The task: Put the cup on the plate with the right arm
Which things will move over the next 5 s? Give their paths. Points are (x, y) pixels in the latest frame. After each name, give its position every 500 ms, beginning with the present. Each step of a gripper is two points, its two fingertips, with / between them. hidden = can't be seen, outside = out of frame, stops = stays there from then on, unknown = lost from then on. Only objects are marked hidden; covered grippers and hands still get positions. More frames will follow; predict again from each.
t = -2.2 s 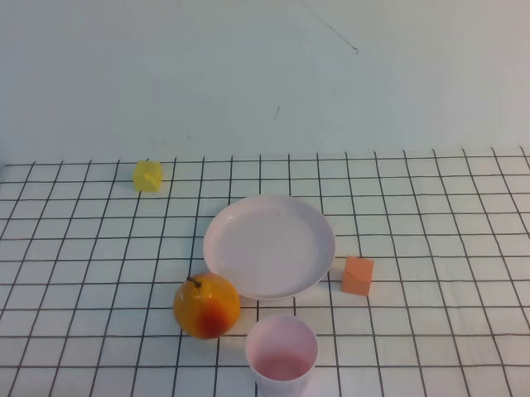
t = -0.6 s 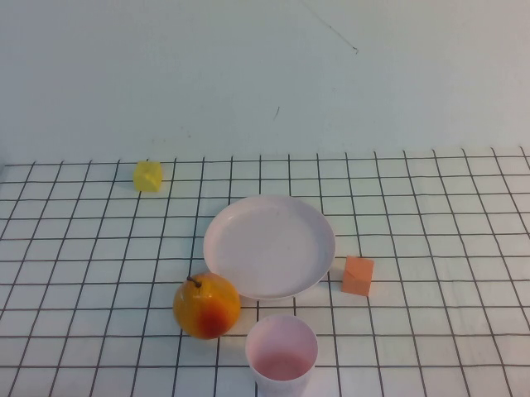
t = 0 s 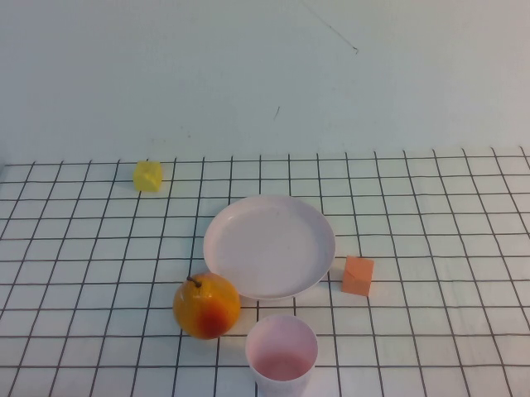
robot's right gripper: outside outside outside outside outside outside outside outside outside (460, 222)/(460, 222) (310, 342)/(311, 337)

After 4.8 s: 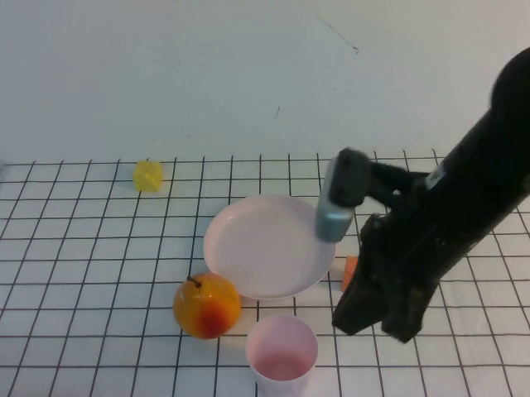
pink cup: (282, 357) (282, 357) (281, 356) (280, 355) (279, 354) (279, 354) (272, 323) (265, 238) (270, 228) (271, 229) (268, 234)
robot's right gripper: (343, 321)/(343, 321) (289, 351)/(295, 321) (283, 354)/(288, 332) (276, 331)/(276, 330) (285, 296)/(285, 294) (283, 343)/(285, 313) (272, 314)/(272, 313) (262, 190)/(263, 189) (281, 210)/(282, 208) (274, 217)/(275, 214) (257, 192)/(267, 176)

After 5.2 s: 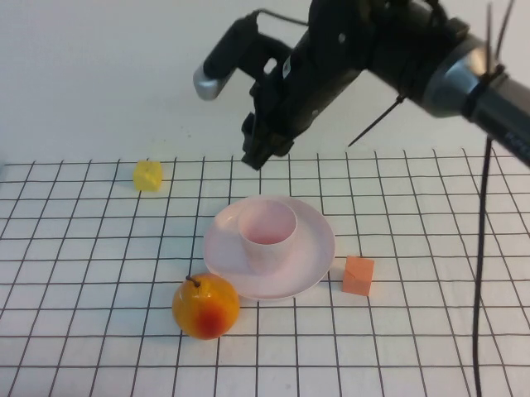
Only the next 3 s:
robot's right gripper: (253, 151)/(264, 134) outside outside outside outside outside outside

